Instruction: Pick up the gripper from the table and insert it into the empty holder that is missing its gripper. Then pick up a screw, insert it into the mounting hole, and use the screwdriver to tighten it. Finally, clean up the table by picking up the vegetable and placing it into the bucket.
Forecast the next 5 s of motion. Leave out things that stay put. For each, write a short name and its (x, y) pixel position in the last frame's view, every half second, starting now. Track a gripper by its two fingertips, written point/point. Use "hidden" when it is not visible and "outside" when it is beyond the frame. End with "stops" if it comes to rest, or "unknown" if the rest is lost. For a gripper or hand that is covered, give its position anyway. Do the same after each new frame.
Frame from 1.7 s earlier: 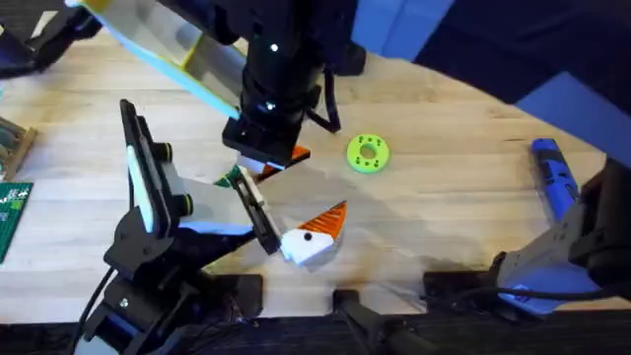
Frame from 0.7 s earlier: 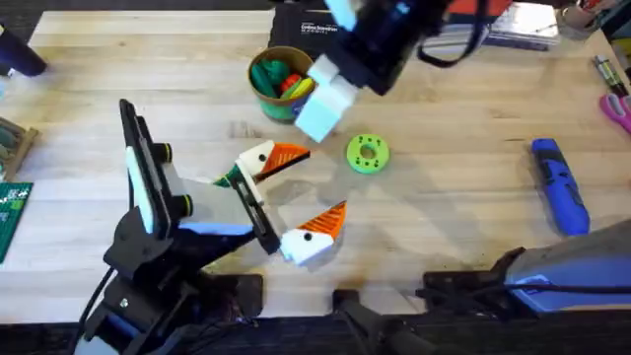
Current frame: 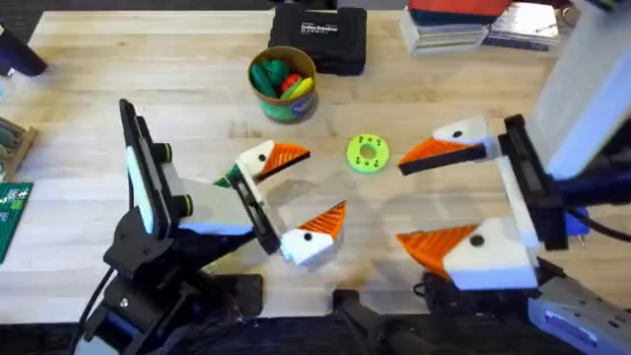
blue electric screwdriver: (561, 187) (561, 187) (561, 187) (561, 187) (561, 187) (559, 188) (553, 182) (557, 145) (559, 89) (439, 51) (371, 64)
left gripper: (310, 153)/(346, 200) (324, 170)/(331, 180) stops
right gripper: (398, 167)/(396, 235) (387, 167)/(389, 235) (456, 145)/(430, 177) (539, 131)/(482, 127) (579, 160)/(519, 158) (573, 172)/(514, 174) (563, 164)/(529, 159) (571, 121)/(538, 118) (590, 45)/(562, 38) (475, 2)/(445, 12) (393, 27)/(361, 42)

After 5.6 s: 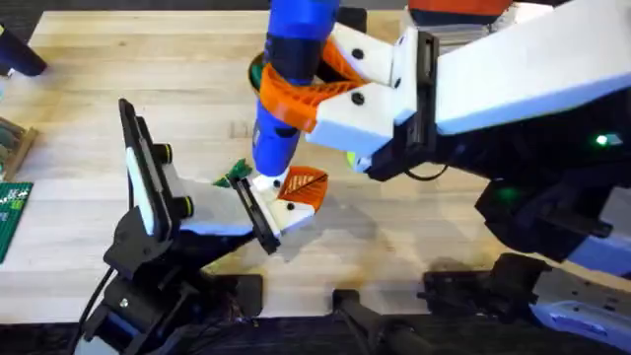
blue electric screwdriver: (289, 79) (289, 83) (290, 88) (290, 93) (296, 83) (302, 73) (309, 63) (416, 49) (438, 93) hidden hidden
right gripper: (294, 57)/(261, 79) (295, 59)/(262, 82) (296, 60)/(263, 85) (298, 61)/(263, 89) (308, 45)/(273, 70) (319, 30)/(284, 51) (329, 14)/(294, 33) (427, 21)/(394, 40) (431, 79)/(419, 103) (427, 93)/(413, 133) (429, 94)/(406, 150)

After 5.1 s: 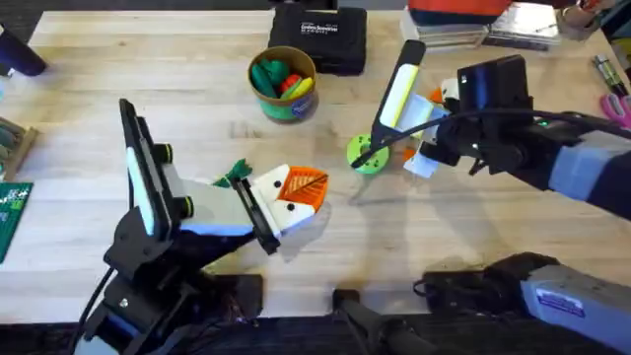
green toy vegetable: (229, 177) (229, 177) (229, 177) (229, 177) (229, 177) (229, 177) (229, 178) (229, 179) (238, 131) (266, 83) (278, 79)
left gripper: (326, 174)/(328, 177) (324, 171)/(331, 180) (310, 153)/(340, 190) (284, 133)/(328, 172) (259, 143)/(301, 177) (234, 152)/(274, 181) (220, 162)/(254, 184) (222, 172)/(242, 187) (231, 125)/(247, 136) (259, 77)/(274, 87) (260, 65)/(295, 83)
right gripper: (429, 95)/(404, 154) (432, 107)/(399, 157) (418, 137)/(383, 170) (411, 142)/(378, 167) (408, 135)/(378, 163) (405, 127)/(377, 158) (403, 123)/(377, 156) (403, 121)/(377, 157) stops

